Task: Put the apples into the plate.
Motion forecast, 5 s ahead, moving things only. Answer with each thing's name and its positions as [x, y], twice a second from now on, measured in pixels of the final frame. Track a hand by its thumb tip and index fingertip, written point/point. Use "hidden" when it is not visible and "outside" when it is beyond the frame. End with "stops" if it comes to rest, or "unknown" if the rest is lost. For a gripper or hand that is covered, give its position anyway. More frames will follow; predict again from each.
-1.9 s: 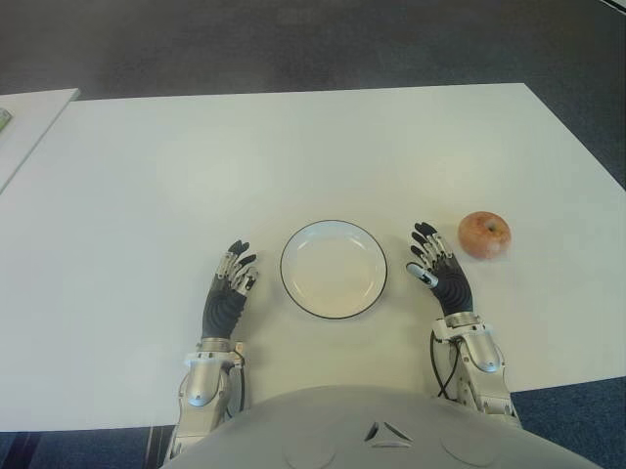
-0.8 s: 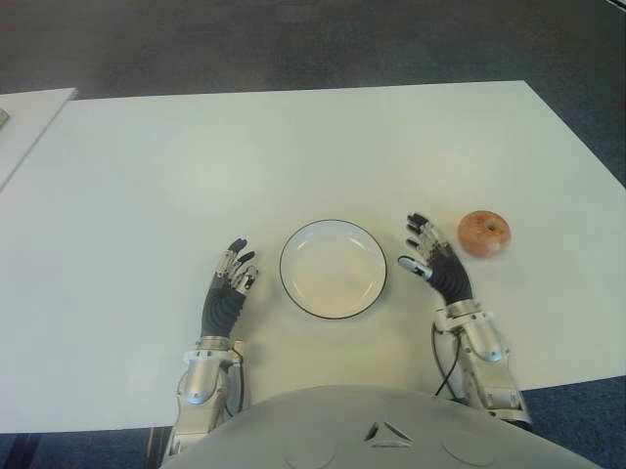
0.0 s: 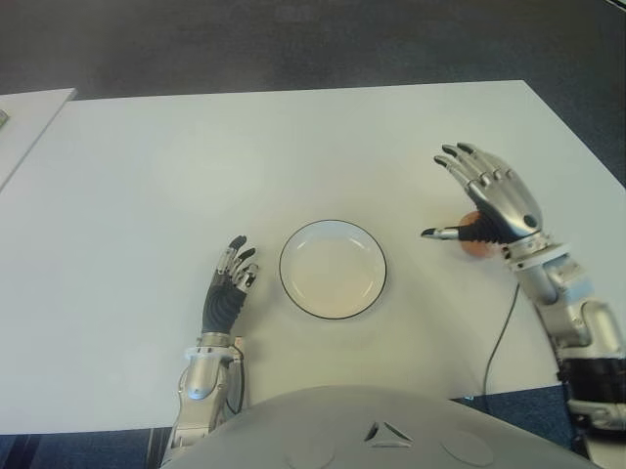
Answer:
red apple: [484, 234] [484, 234] [484, 234] [484, 234] [484, 234] [484, 234] [482, 233] [481, 232] [480, 228] [479, 224] [478, 221]
left robot hand: [256, 268]/[242, 235] [256, 266]/[241, 234] [255, 265]/[240, 234] [254, 265]/[238, 234] [252, 265]/[236, 234] [250, 266]/[234, 234] [249, 266]/[232, 235] [248, 266]/[232, 235] [248, 267]/[230, 236] stops
right robot hand: [422, 234]/[434, 158] [446, 221]/[462, 159] [466, 212]/[484, 161] [466, 215]/[484, 167] [463, 223]/[482, 177] [459, 233]/[478, 188] [454, 243]/[473, 200] [449, 245]/[471, 201] [449, 240]/[470, 196] [448, 235]/[470, 191] [444, 233]/[469, 194]

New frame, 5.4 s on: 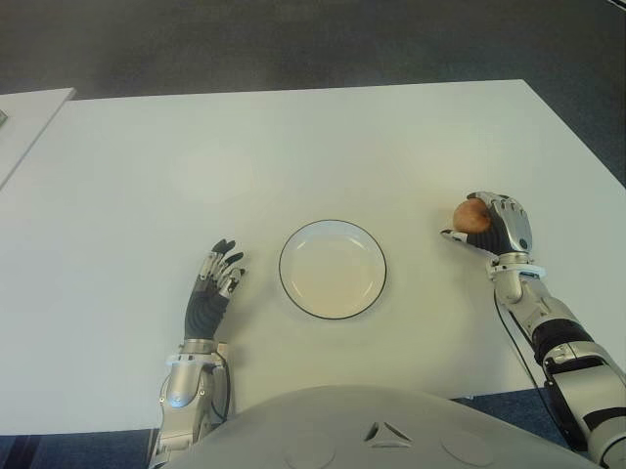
red apple: [476, 220] [476, 220] [468, 222] [443, 195] [409, 190] [362, 218] [324, 242] [325, 247] [328, 249] [324, 252] [316, 256]
left robot hand: [245, 271]/[226, 239] [244, 271]/[226, 239] [244, 271]/[226, 240] [244, 271]/[226, 240] [245, 269]/[227, 238] [249, 266]/[230, 236] [252, 264]/[234, 234] [254, 265]/[238, 235] stops
right robot hand: [440, 233]/[468, 197] [440, 233]/[467, 198] [433, 235]/[458, 199] [407, 218]/[429, 170] [376, 220]/[392, 166] [338, 253]/[341, 198] [307, 280]/[299, 226] [310, 284]/[300, 232] [313, 286]/[304, 233] [313, 287]/[303, 228] [311, 288]/[299, 220]

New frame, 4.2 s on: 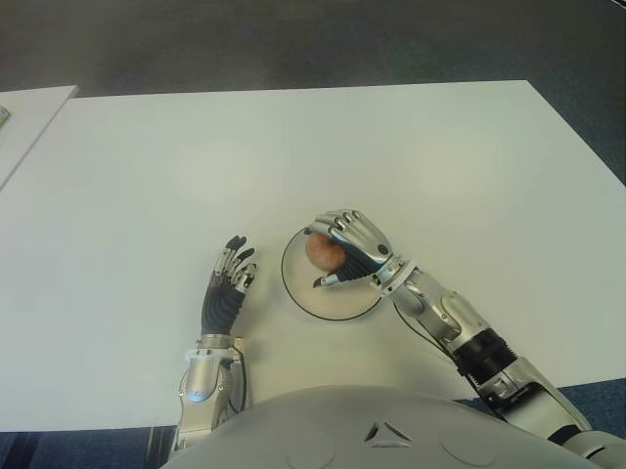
red apple: [330, 249] [321, 254] [312, 258] [311, 255] [322, 242] [343, 242] [352, 241] [333, 243] [340, 244] stops
right robot hand: [314, 286]/[305, 233] [312, 287]/[301, 225] [310, 289]/[297, 217] [318, 282]/[307, 208] [344, 262]/[346, 198] [385, 238]/[388, 197] [452, 235]/[438, 210] [437, 246]/[432, 216] [427, 239]/[423, 209] stops

